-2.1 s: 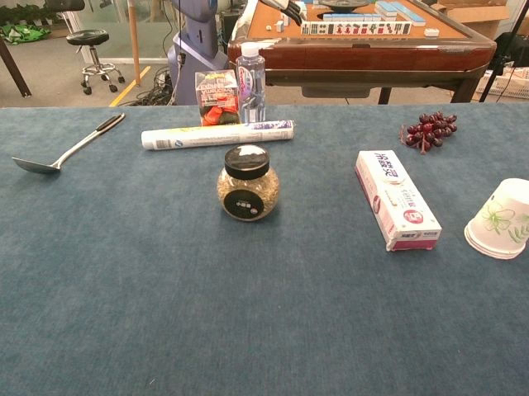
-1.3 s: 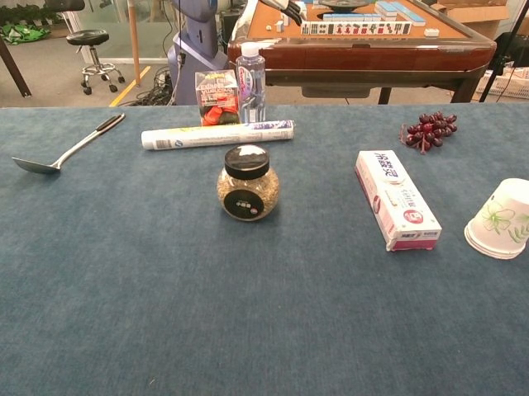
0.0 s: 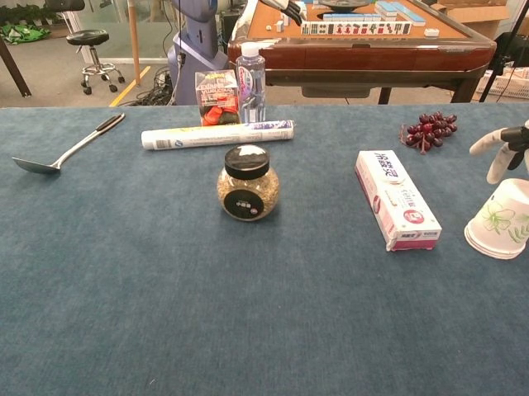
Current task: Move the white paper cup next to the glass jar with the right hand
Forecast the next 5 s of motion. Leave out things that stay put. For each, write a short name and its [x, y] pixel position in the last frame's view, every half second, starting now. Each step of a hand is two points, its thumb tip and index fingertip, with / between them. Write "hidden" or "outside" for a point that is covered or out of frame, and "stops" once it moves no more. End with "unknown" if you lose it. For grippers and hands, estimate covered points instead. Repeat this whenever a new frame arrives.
white floral paper cup: [505, 219] [505, 219] [503, 222] [515, 238] [519, 247] [520, 257] [515, 266] [505, 273] [501, 275] stops
right robot hand: [527, 163]/[471, 152] [527, 176]/[474, 167] [526, 178]/[467, 176] [527, 191]/[472, 188] [527, 201]/[465, 200] [526, 209]/[458, 210] [515, 218]/[445, 220] [495, 226]/[425, 228] [504, 218]/[430, 210] [527, 207]/[464, 185] [527, 210]/[527, 178]

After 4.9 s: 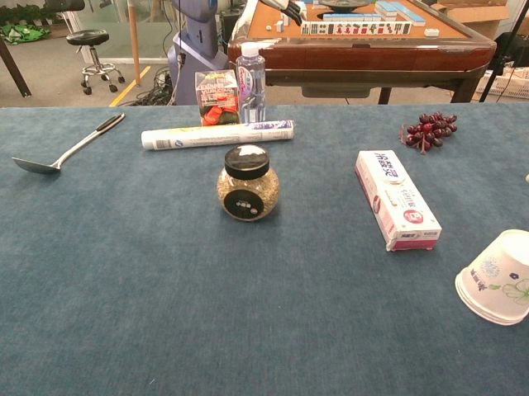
white floral paper cup: [502, 277] [502, 277] [498, 278] [478, 279] [439, 280] [397, 284] [373, 286] [376, 287] [376, 287] [376, 287] [374, 282]
right robot hand: [527, 210]/[527, 178] outside outside [527, 305]/[512, 274] [524, 304]/[474, 274] [499, 304]/[428, 276] [484, 299]/[404, 264] [497, 295]/[415, 208] [454, 297]/[367, 190] [408, 309]/[322, 210] [381, 309]/[297, 215]

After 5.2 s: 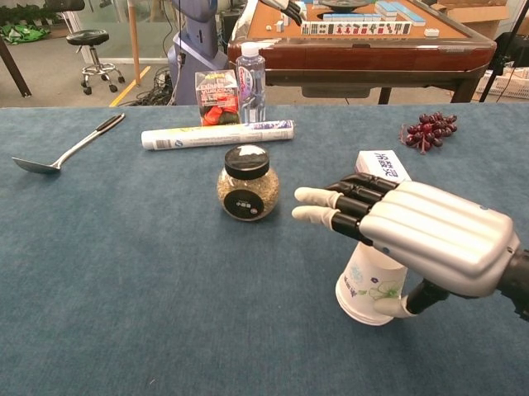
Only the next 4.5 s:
white floral paper cup: [373, 278] [368, 261] [359, 248] [357, 245] [348, 236] [336, 224] [323, 211] [318, 198] [319, 193] [319, 193]
right robot hand: [375, 306]/[293, 213] [373, 288]/[296, 197] [359, 275]/[288, 187] [373, 272]/[301, 184] [364, 261]/[298, 177] [346, 247]/[288, 166] [328, 233]/[279, 148] [322, 215]/[282, 128] [338, 207]/[295, 116] [492, 194]/[432, 88]

